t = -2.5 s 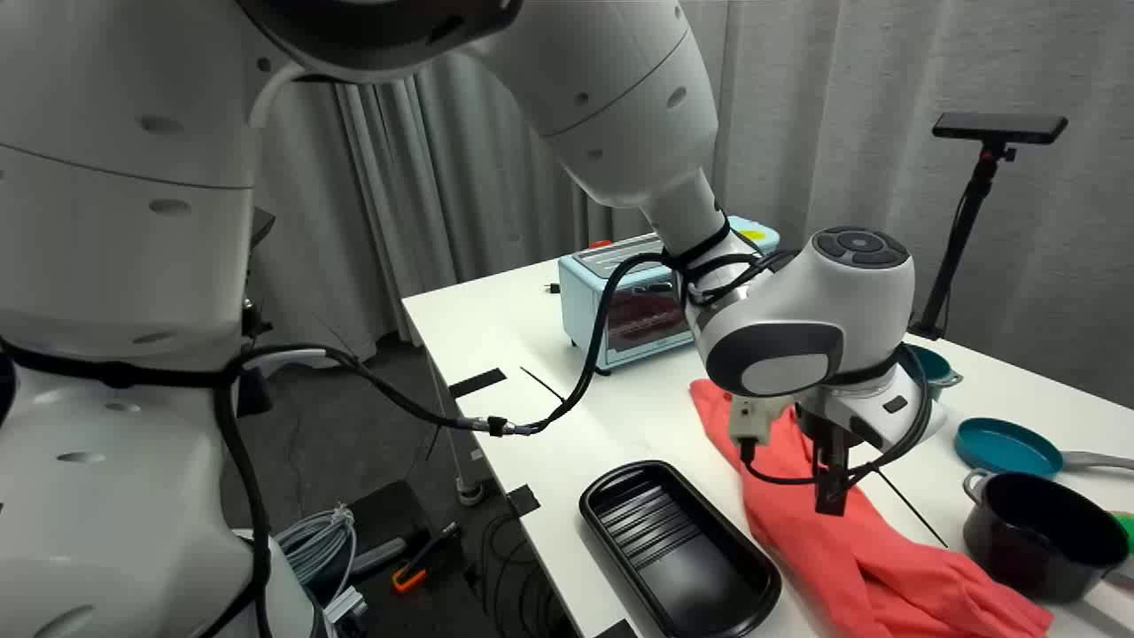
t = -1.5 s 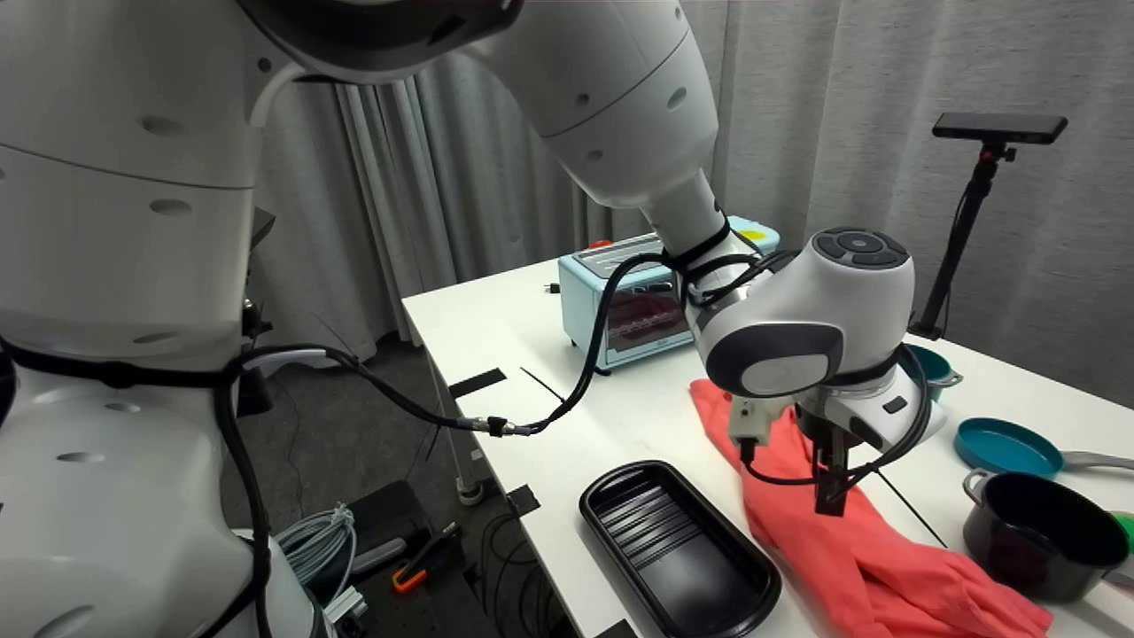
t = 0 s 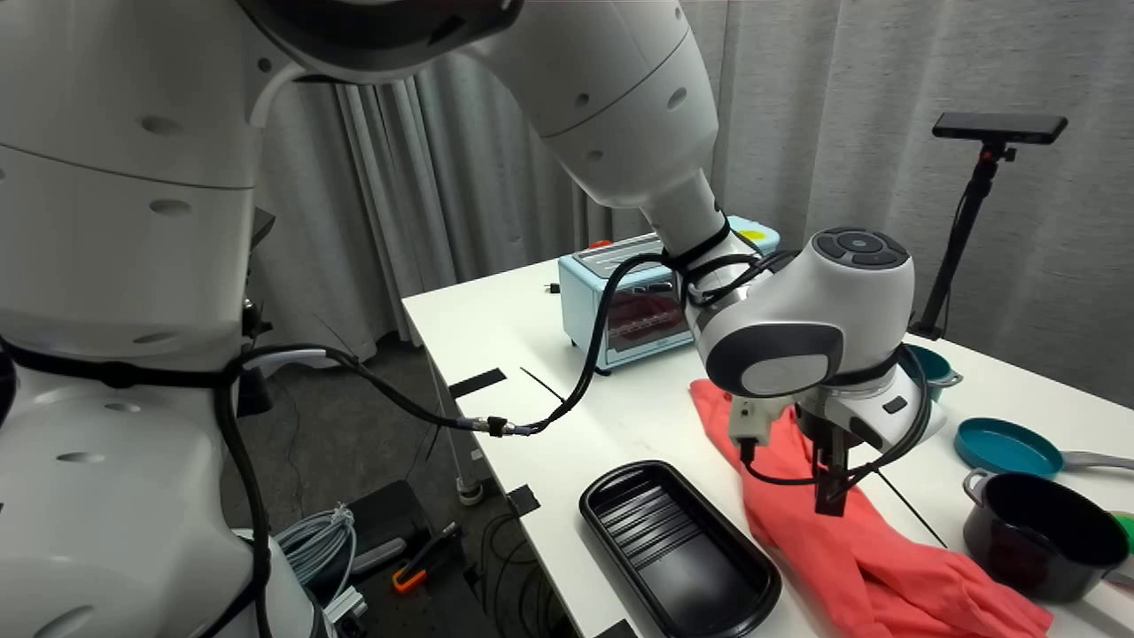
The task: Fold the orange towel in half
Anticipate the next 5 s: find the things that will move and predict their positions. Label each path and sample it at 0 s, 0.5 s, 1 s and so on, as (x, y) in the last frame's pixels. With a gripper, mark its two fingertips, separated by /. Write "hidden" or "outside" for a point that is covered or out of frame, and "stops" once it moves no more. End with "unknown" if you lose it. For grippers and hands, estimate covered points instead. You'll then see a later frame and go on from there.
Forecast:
gripper: (823, 510)/(821, 451) (817, 498)/(814, 441) (784, 422)/(777, 373) (735, 359)/(726, 317) (760, 346)/(743, 310) (794, 357)/(770, 325) (795, 357)/(771, 325) (783, 374)/(759, 341) (776, 381)/(751, 349) (772, 383)/(745, 351) (768, 383)/(741, 352)

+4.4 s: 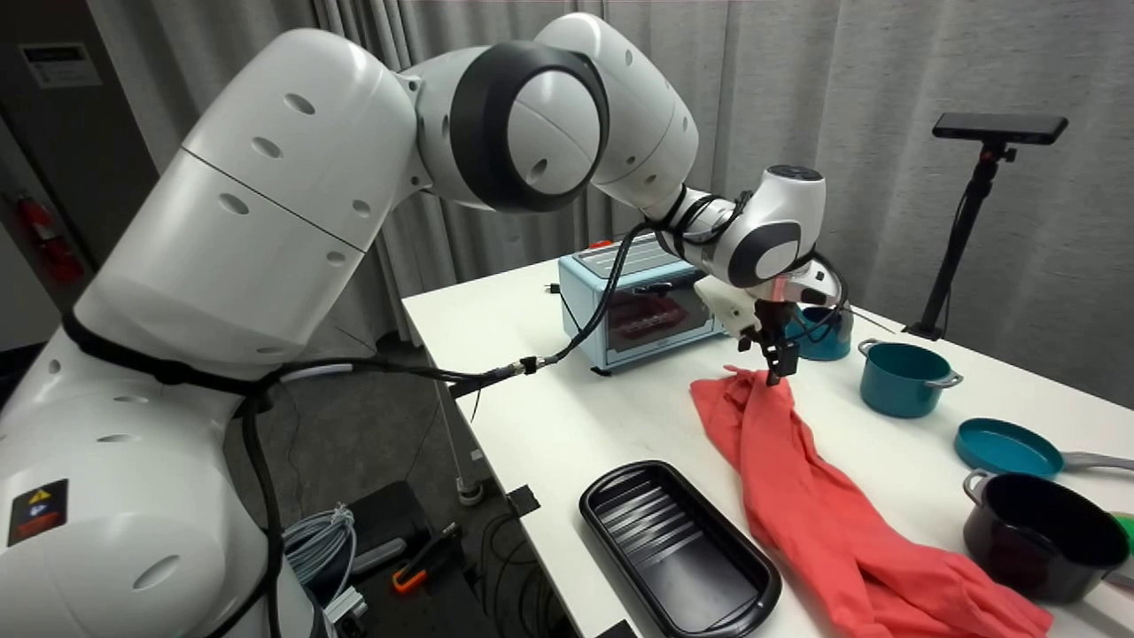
orange towel: (840, 521) (840, 521) (840, 521) (840, 521) (838, 519) (829, 512) (805, 487) (796, 458) (799, 454) (811, 470) (819, 484)
gripper: (772, 384)/(746, 352) (768, 383)/(741, 352) (768, 385)/(741, 353) (757, 406)/(731, 375) (747, 416)/(727, 390) (735, 400)/(728, 392) (725, 363)/(725, 363) (738, 316)/(738, 316) (777, 305)/(777, 305) (818, 389)/(818, 389) (843, 442)/(831, 426)

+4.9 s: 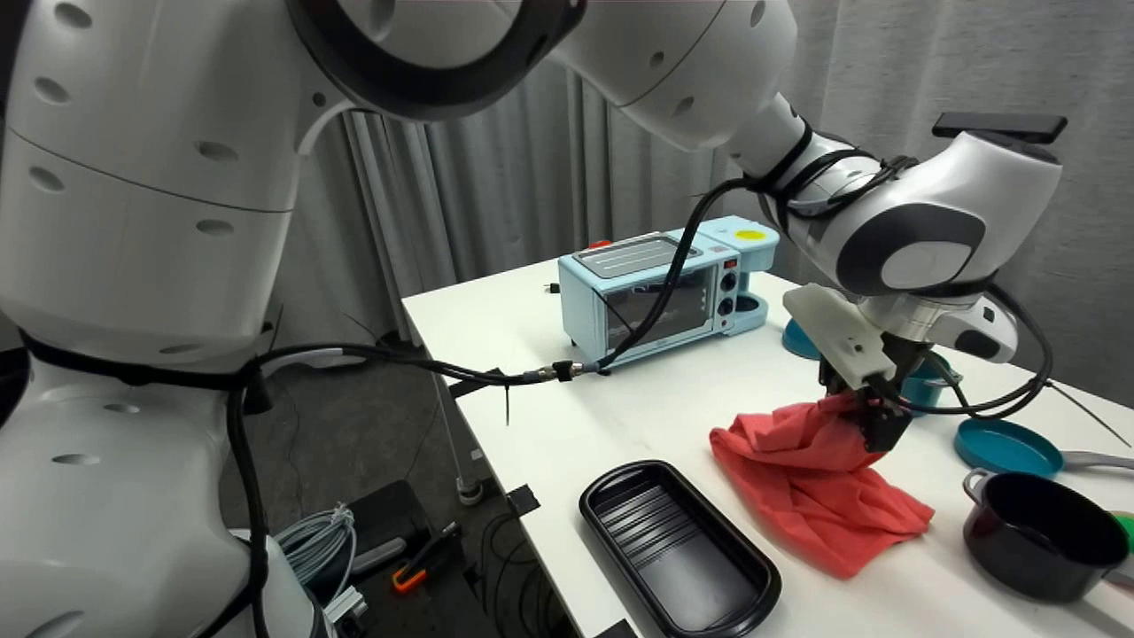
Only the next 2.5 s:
gripper: (835, 433)/(830, 426) (869, 444)/(833, 408) (878, 397)/(825, 353) (875, 361)/(818, 319) (864, 355)/(806, 313) (864, 356)/(806, 314)

